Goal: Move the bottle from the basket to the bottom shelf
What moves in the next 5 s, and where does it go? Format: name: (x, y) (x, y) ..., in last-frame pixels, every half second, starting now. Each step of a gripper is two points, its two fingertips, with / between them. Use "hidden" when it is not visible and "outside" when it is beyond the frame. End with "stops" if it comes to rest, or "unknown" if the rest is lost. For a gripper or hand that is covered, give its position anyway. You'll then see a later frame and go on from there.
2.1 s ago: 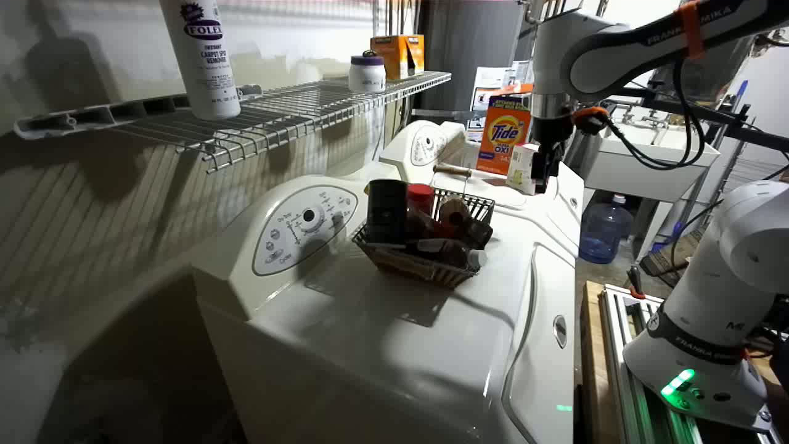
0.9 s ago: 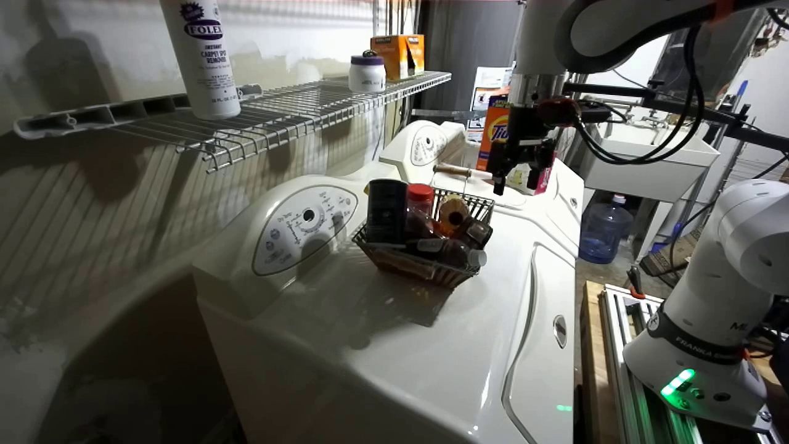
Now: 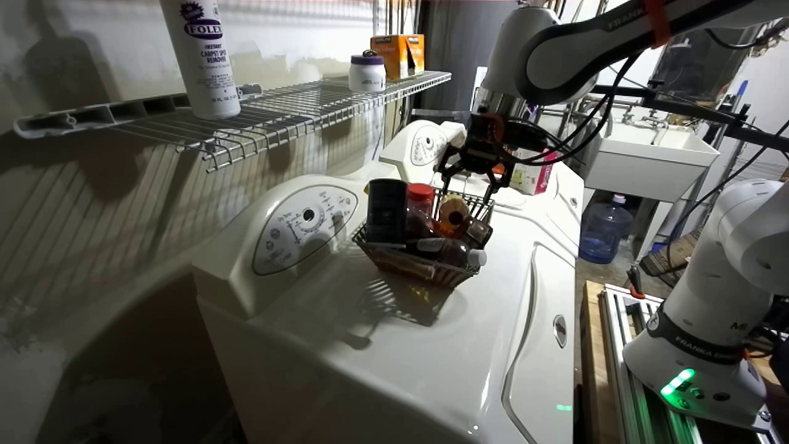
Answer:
gripper: (483, 202)/(445, 194) (478, 211)/(441, 203) (470, 219)/(442, 213) (468, 219)/(444, 214) (466, 205)/(445, 198) (458, 186)/(448, 180) (456, 178)/(451, 175) (464, 198)/(440, 186) (470, 206)/(435, 192) (467, 210)/(432, 197) (456, 214)/(433, 206)

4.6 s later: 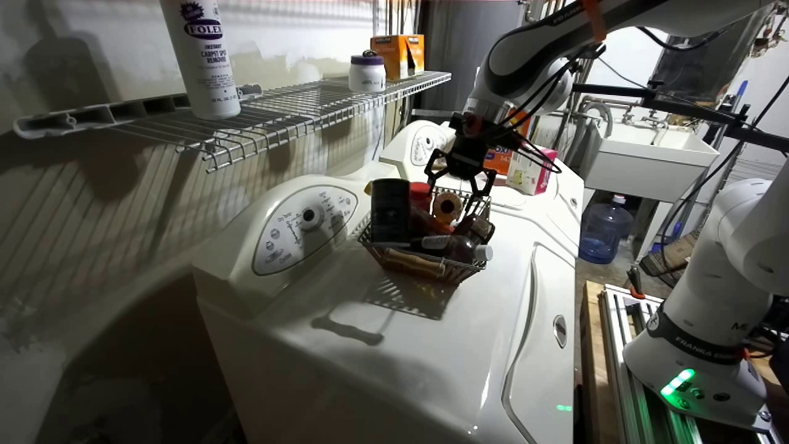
clear bottle of amber liquid: (448, 213) (448, 212) (449, 211) (452, 196) (452, 176) (452, 177) (447, 166) (435, 132) (419, 72) (410, 57) (404, 59)
gripper: (465, 211)/(431, 198) (455, 215)/(436, 208) (455, 210)/(441, 205) (467, 185)/(453, 180) (469, 158)/(455, 151) (470, 158)/(455, 151) (463, 148)/(449, 141) (450, 104)/(437, 97) (432, 22)/(421, 20) outside (411, 11)/(401, 10)

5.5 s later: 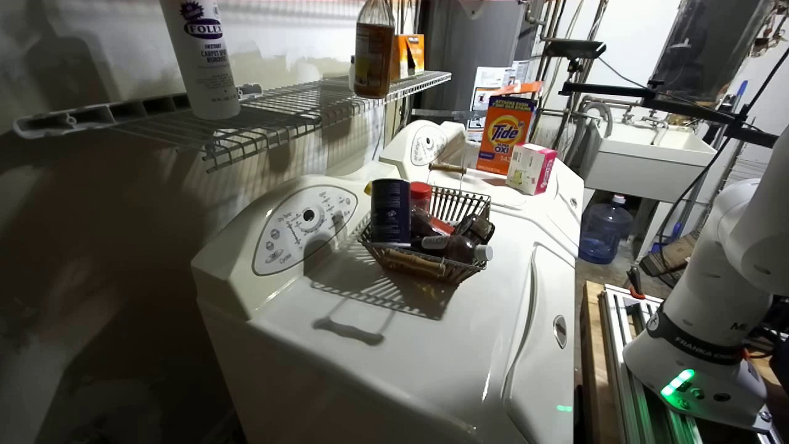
clear bottle of amber liquid: (374, 46) (343, 37) (327, 41) (319, 48) (315, 50) (312, 54) stops
gripper: outside outside outside (308, 2)/(307, 3) (305, 3)/(304, 3) (302, 9)/(301, 8) outside outside outside (385, 11)/outside (415, 34)/outside

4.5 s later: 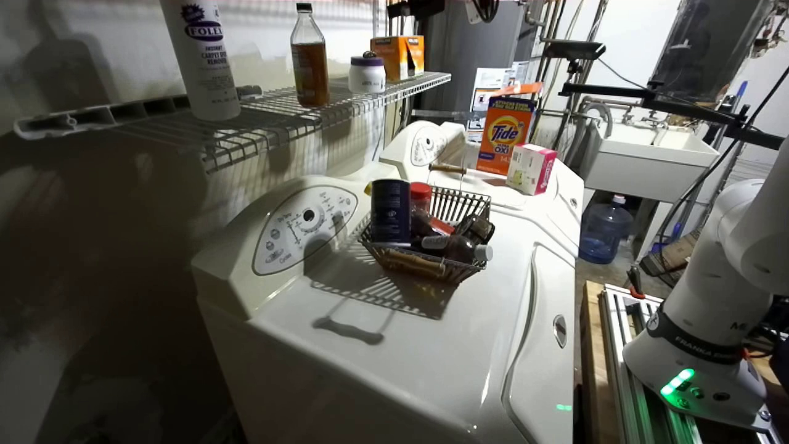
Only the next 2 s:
gripper: (387, 12)/outside (417, 35)/outside (434, 49)/(412, 9) (443, 49)/(420, 8) (450, 45)/(427, 2)

